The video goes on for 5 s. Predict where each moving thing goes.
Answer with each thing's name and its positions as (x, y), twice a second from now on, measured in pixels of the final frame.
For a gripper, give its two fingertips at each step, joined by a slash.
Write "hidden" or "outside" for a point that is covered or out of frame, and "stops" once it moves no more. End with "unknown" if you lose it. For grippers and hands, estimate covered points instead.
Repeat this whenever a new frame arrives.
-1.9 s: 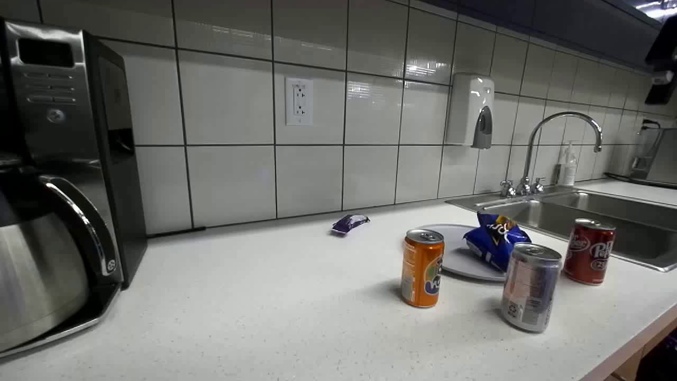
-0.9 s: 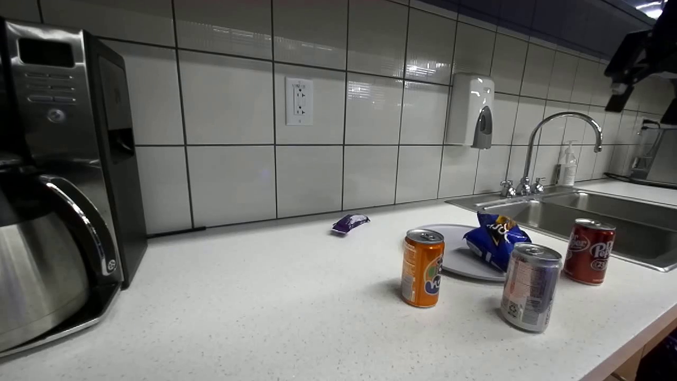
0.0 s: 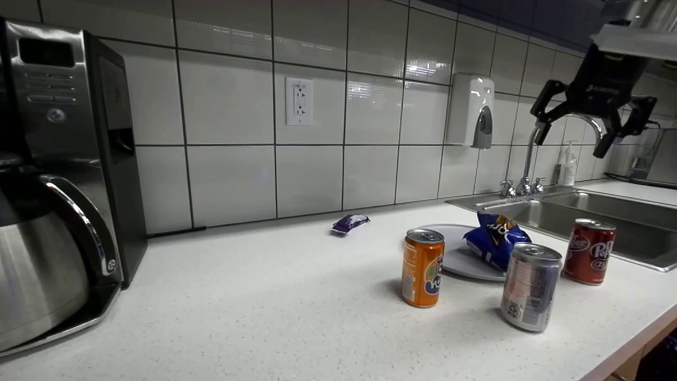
blue snack bag: (497, 241) (497, 241) (497, 241) (497, 241) (497, 241) (497, 241) (497, 241) (497, 237) (496, 226) (495, 214) (493, 198)
gripper: (595, 156)/(540, 146) (578, 173)/(523, 161) (564, 189)/(512, 176) (554, 209)/(502, 194) (546, 221)/(495, 207) (539, 225)/(490, 212) (525, 227)/(492, 218) (511, 226)/(505, 225) (508, 224)/(507, 224) (504, 200)/(503, 200) (503, 183)/(503, 182)

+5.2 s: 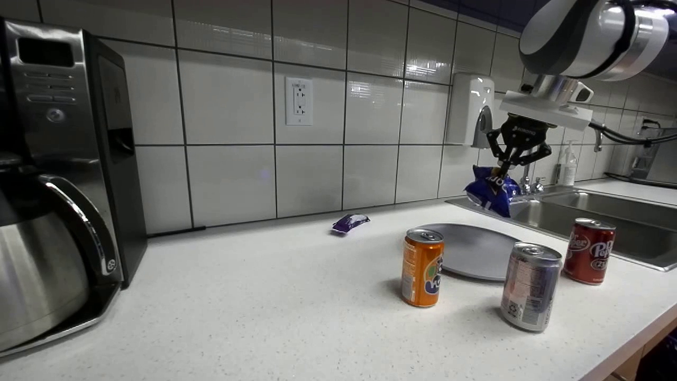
blue snack bag: (492, 190) (491, 192) (490, 198) (489, 203) (487, 210) stops
gripper: (501, 177)/(501, 177) (499, 179)/(498, 179) (497, 186)/(497, 186) (495, 191)/(495, 191) (503, 195)/(489, 191) (516, 189)/(482, 180) (535, 191)/(495, 181) (562, 199)/(516, 187) (593, 208)/(541, 193) (610, 219)/(554, 203) (621, 227)/(561, 209)

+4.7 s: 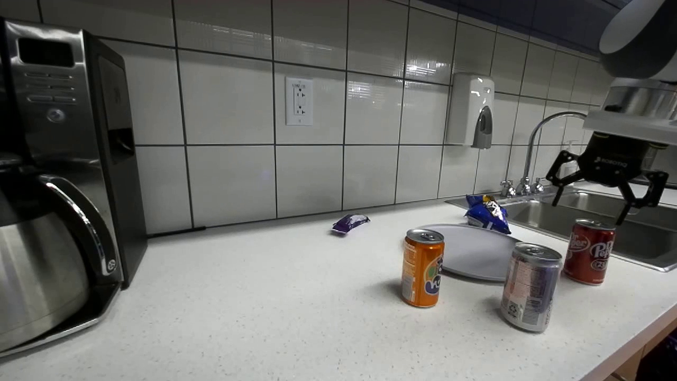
red Dr Pepper can: (589, 251) (589, 251) (589, 251) (589, 251) (589, 251) (589, 251) (590, 251) (586, 244) (568, 228) (543, 214) (527, 215)
gripper: (615, 224)/(557, 207) (630, 229)/(568, 211) (641, 236)/(576, 216) (639, 237)/(574, 218) (637, 241)/(572, 222) (632, 248)/(569, 230) (615, 249)/(573, 237) (610, 244)/(569, 232) (591, 228)/(553, 217) (562, 210)/(528, 201) (539, 211)/(508, 203)

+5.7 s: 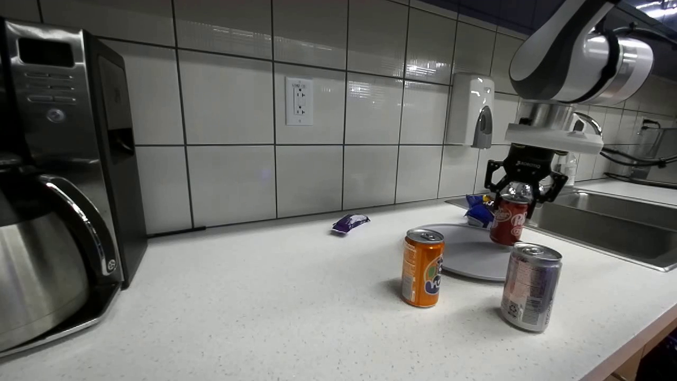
gripper: (527, 217)/(496, 211) (531, 217)/(493, 209) (533, 204)/(489, 194) (528, 189)/(485, 180) (513, 187)/(470, 179) (483, 185)/(442, 179) (448, 182)/(408, 176) (417, 184)/(378, 180) (406, 193)/(366, 189) (411, 200)/(370, 198) (413, 212)/(370, 212)

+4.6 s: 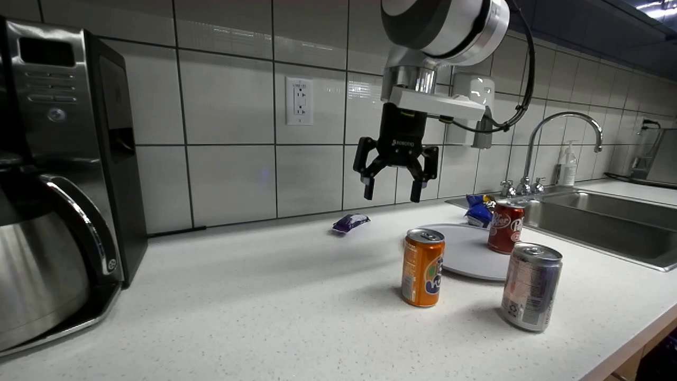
orange Fanta can: (422, 268) (422, 268) (422, 268) (422, 268) (422, 268) (422, 268) (422, 268) (422, 268) (421, 268) (419, 253) (420, 229)
gripper: (412, 202)/(370, 200) (414, 216)/(371, 216) (423, 232)/(379, 234) (433, 241)/(388, 243) (439, 248)/(394, 252) (440, 250)/(395, 254) (442, 253)/(396, 257) (442, 256)/(396, 261) (434, 260)/(404, 264) (432, 247)/(402, 250) (433, 223)/(404, 225)

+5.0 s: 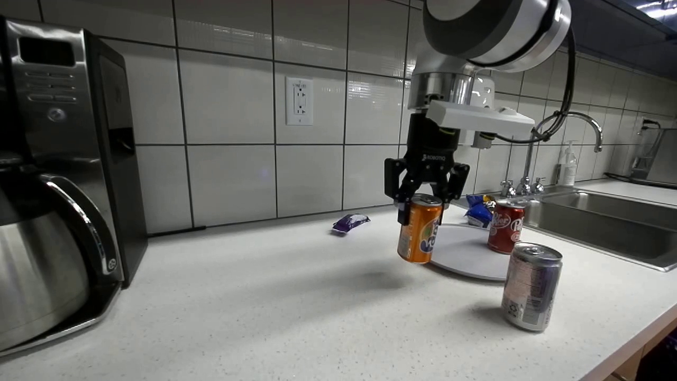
orange Fanta can: (420, 229) (431, 210) (439, 212) (440, 218) (437, 223) stops
gripper: (433, 223)/(404, 225) (443, 206)/(416, 207) (454, 209)/(428, 210) (452, 214)/(427, 215) (451, 219)/(425, 220) (454, 210)/(417, 210) (454, 195)/(417, 195) (463, 181)/(425, 180) (478, 183)/(438, 181) (498, 186)/(456, 185) (510, 193)/(467, 191)

